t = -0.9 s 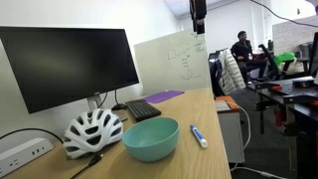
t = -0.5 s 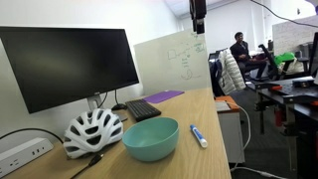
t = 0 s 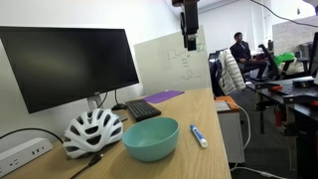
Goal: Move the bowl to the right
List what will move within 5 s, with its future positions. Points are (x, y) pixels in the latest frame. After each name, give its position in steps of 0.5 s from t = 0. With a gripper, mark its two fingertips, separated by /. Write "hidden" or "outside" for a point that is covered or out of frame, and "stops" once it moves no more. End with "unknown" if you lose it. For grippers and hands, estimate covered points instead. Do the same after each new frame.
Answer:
teal bowl: (151, 139) (151, 139) (151, 139) (151, 139) (150, 137) (151, 120) (174, 110) (198, 99) (202, 103) (200, 104) (200, 104)
gripper: (186, 48)/(191, 51) (167, 98)/(165, 115) (152, 142)/(142, 173) (148, 148)/(142, 166) (145, 156)/(145, 158) (145, 138)/(145, 140) (174, 111)/(174, 112) (196, 108)/(196, 108) (200, 109)/(199, 110) (198, 108)/(198, 111) (202, 89)/(201, 96)

